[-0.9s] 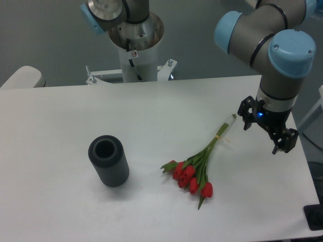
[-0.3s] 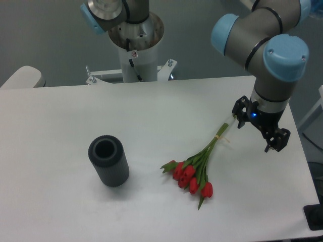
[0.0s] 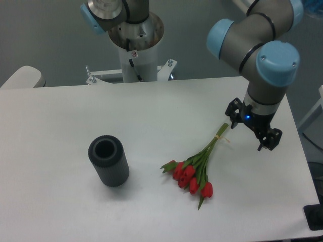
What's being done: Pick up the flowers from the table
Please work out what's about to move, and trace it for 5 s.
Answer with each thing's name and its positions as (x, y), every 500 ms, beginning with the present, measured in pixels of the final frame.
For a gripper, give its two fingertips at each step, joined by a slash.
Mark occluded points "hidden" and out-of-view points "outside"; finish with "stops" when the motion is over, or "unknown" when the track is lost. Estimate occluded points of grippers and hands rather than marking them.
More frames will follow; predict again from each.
bouquet of red tulips: (198, 165) (198, 165) (198, 165) (198, 165) (198, 165) (198, 165) (198, 165) (197, 165) (197, 164) (200, 171) (200, 184)
gripper: (259, 147)/(235, 127) (247, 146)/(221, 132) (231, 150)/(206, 137) (218, 156)/(195, 143) (214, 157)/(192, 144) (212, 160)/(189, 148) (211, 162)/(189, 150) (206, 161)/(194, 154) (205, 160)/(198, 156) (212, 163)/(205, 160) (211, 178)/(204, 174)

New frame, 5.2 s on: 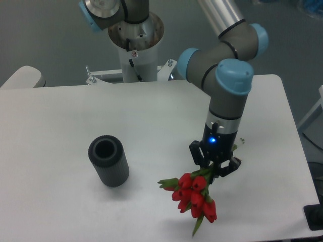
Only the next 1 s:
bouquet of red tulips: (200, 190) (212, 185) (216, 182)
gripper: (211, 182)/(203, 178) (224, 177)/(216, 174) (224, 176)/(215, 172)

